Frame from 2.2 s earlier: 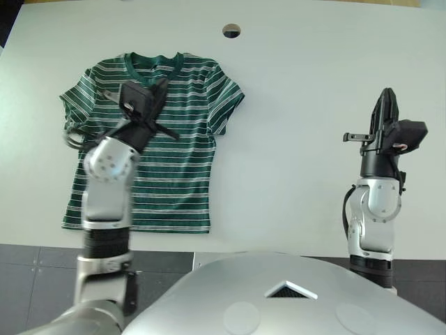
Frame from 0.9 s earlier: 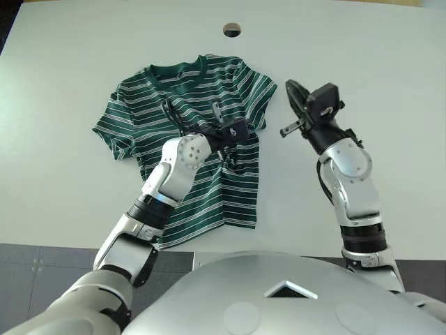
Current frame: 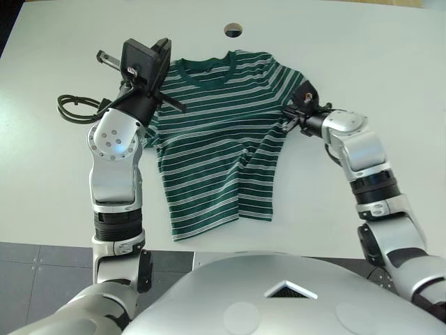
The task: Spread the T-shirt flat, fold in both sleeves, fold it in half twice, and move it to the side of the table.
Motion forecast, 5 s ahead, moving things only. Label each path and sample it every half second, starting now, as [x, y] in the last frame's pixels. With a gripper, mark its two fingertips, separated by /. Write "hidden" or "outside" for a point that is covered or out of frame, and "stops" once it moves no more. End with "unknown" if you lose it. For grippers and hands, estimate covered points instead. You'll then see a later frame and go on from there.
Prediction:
green striped T-shirt: [220, 136] [258, 130] [259, 130] [262, 134] [265, 141] [266, 142] [266, 142] [266, 142] [268, 143] stops
left gripper: [166, 38]/[170, 40] [167, 41]/[171, 43] [173, 57]/[177, 58] [175, 69]/[179, 71] [175, 85]/[181, 87] [173, 95]/[183, 93] [173, 98]/[181, 98] [175, 101]/[178, 103] [210, 78]/[214, 81] [241, 98]/[245, 101] [220, 65]/[233, 69]
right gripper: [282, 111]/[284, 108] [318, 128]/[320, 125] [289, 180]/[289, 176] [311, 211]/[311, 208] [316, 190]/[316, 186] [316, 139]/[317, 135] [337, 100]/[340, 96] [364, 64]/[368, 61] [364, 97]/[371, 96] [360, 88]/[376, 86] [352, 98]/[360, 95]

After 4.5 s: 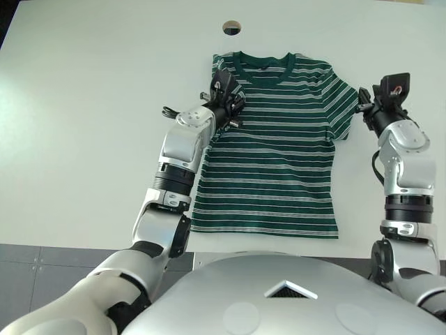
left gripper: [241, 98]/[245, 101] [220, 65]/[233, 69] [208, 54]/[223, 60] [209, 67]/[218, 75] [204, 82]/[211, 89] [194, 121]/[197, 130] [197, 163]/[195, 177] [204, 198]/[197, 216] [206, 205]/[202, 212] [206, 193]/[205, 197] [208, 175]/[207, 179]
right gripper: [360, 88]/[376, 86] [352, 98]/[360, 95] [339, 94]/[343, 91] [315, 87]/[319, 83] [306, 108]/[313, 99] [337, 134]/[349, 114] [330, 183]/[330, 161] [322, 222]/[311, 200] [313, 220]/[309, 212] [315, 204]/[314, 200] [319, 186]/[319, 182]

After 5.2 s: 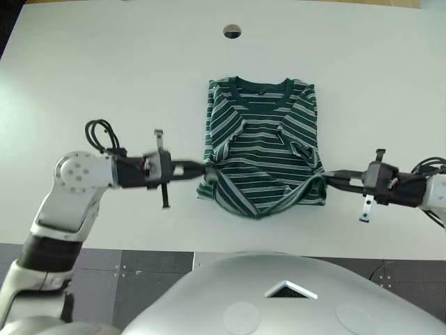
green striped T-shirt: [262, 147] [266, 123] [270, 116] [271, 114] [272, 119] [272, 132] [274, 152] [275, 155] [275, 154] [272, 162] [272, 163]
left gripper: [208, 168]/[208, 172] [197, 75]/[199, 79] [187, 68]/[196, 72] [242, 50]/[247, 56] [240, 105]/[242, 110] [230, 149]/[231, 152] [224, 148]/[224, 151] [226, 145]/[227, 149] [229, 144]/[229, 148] [227, 140]/[228, 143] [207, 148]/[207, 162]
right gripper: [321, 179]/[321, 174] [334, 105]/[336, 100] [324, 99]/[332, 93] [351, 46]/[365, 40] [329, 89]/[336, 85] [313, 143]/[313, 139] [294, 192]/[294, 188] [292, 168]/[291, 164] [311, 158]/[311, 154] [303, 178]/[303, 174] [327, 193]/[326, 179]

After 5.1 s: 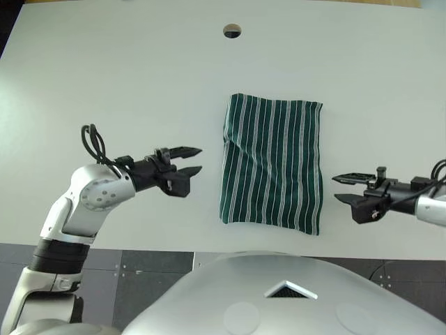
green striped T-shirt: [272, 163] [271, 163] [270, 162] [272, 154] [274, 143] [276, 132] [266, 115] [261, 110] [262, 116] [263, 121] [265, 141]
left gripper: [202, 150]/[202, 167] [226, 170]/[221, 186] [234, 184]/[225, 199] [237, 164]/[231, 175] [239, 135]/[237, 142] [240, 103]/[242, 107] [233, 86]/[236, 91] [229, 75]/[238, 86] [221, 56]/[231, 65] [214, 37]/[225, 44] [233, 62]/[238, 67]
right gripper: [334, 195]/[332, 179] [311, 208]/[300, 191] [302, 207]/[294, 196] [303, 190]/[299, 182] [308, 169]/[307, 162] [314, 140]/[316, 135] [317, 114]/[318, 110] [293, 106]/[304, 98] [286, 126]/[293, 119] [279, 145]/[282, 141] [279, 165]/[279, 161]

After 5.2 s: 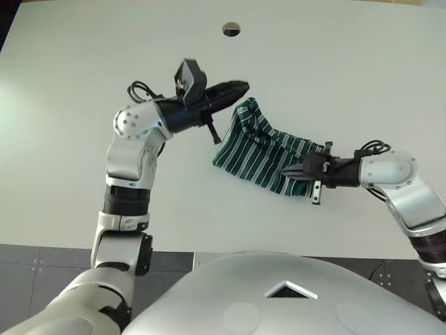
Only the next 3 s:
green striped T-shirt: [266, 152] [267, 152] [271, 150] [272, 148] [290, 148] [365, 150] [377, 146]
left gripper: [247, 83]/[249, 87] [245, 158]/[245, 161] [245, 158]/[245, 162] [246, 137]/[246, 141] [204, 61]/[207, 65] [196, 44]/[198, 48] [191, 43]/[193, 47]
right gripper: [281, 173]/[281, 170] [267, 154]/[267, 151] [283, 129]/[285, 126] [263, 100]/[266, 97] [287, 136]/[290, 133] [369, 138]/[372, 133] [390, 128]/[395, 119]

